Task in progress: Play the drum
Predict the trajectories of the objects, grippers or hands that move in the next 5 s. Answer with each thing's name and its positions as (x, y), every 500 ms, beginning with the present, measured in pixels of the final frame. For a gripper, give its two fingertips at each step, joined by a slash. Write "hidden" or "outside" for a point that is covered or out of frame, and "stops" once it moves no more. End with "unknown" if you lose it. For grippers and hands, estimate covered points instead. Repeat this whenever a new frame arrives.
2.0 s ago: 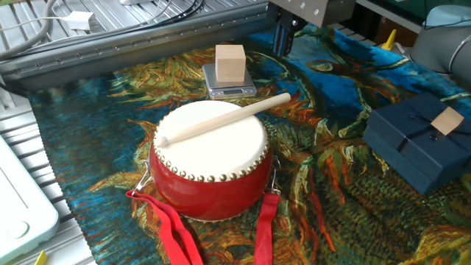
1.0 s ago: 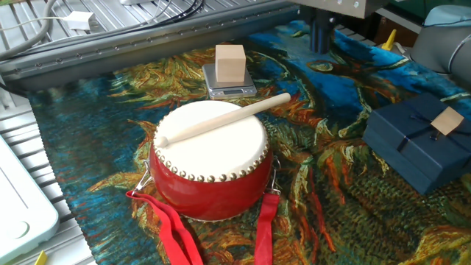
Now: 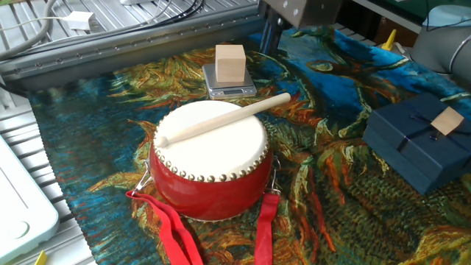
gripper: (276, 52)/(264, 40) outside outside outside outside outside (298, 1)/outside (300, 19)/outside (297, 38)/(254, 17) (288, 52)/(248, 30) (287, 54)/(248, 30)

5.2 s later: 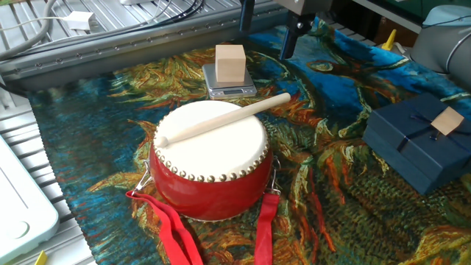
gripper: (286, 53)/(248, 28) (286, 53)/(248, 28) (287, 53)/(248, 29) (288, 54)/(249, 30) (290, 54)/(251, 32) (294, 50)/(255, 27) (305, 48)/(265, 27) (306, 49)/(266, 27) (305, 59)/(265, 37) (300, 82)/(261, 59) (296, 103)/(259, 79)

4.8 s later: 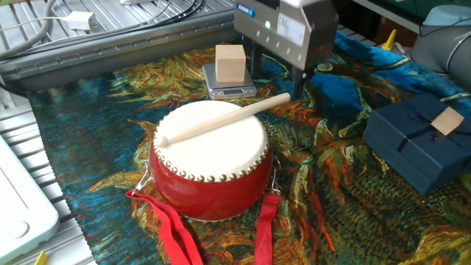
wooden drumstick: (224, 120) (224, 120) (224, 120) (224, 120) (224, 120) (224, 120) (222, 119) (223, 112) (227, 101) (244, 78) (262, 56)
gripper: (298, 92)/(260, 68) (295, 111)/(259, 86) (292, 121)/(257, 94) (289, 123)/(254, 96) (282, 122)/(257, 101) (275, 114)/(263, 103) (274, 113)/(263, 102) (274, 112)/(262, 102) (279, 97)/(267, 86) (301, 70)/(289, 60) (319, 47)/(305, 38)

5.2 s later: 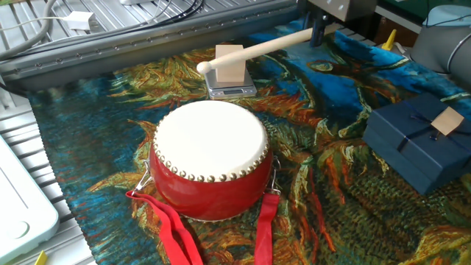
wooden drumstick: (269, 47) (266, 65) (255, 98) (249, 112) (249, 100) (250, 72) (245, 60) (232, 72) (216, 91) (206, 104) (202, 113)
gripper: (322, 44)/(308, 35) (321, 56)/(307, 46) (300, 104)/(288, 93) (292, 122)/(280, 111) (296, 108)/(284, 97) (303, 73)/(290, 62) (302, 59)/(288, 49) (291, 69)/(277, 58) (273, 87)/(260, 76) (260, 103)/(248, 91) (258, 113)/(246, 101)

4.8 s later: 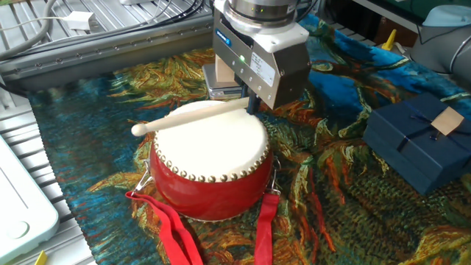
wooden drumstick: (202, 113) (202, 112) (210, 96) (215, 102) (220, 114) (222, 119) (223, 118) (227, 124) stops
gripper: (257, 111)/(245, 99) (260, 104)/(249, 92) (268, 90)/(256, 79) (286, 100)/(274, 89) (283, 112)/(271, 101) (278, 117)/(266, 106) (276, 118)/(263, 107) (276, 117)/(263, 107) (277, 115)/(264, 104) (281, 109)/(267, 99) (283, 105)/(269, 96)

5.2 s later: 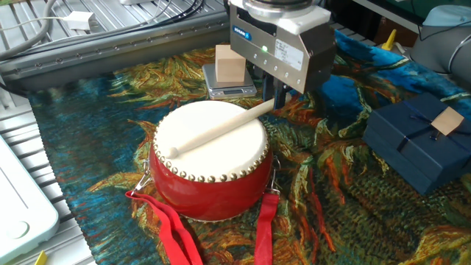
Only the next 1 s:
gripper: (283, 103)/(269, 94) (286, 87)/(272, 77) (292, 71)/(279, 60)

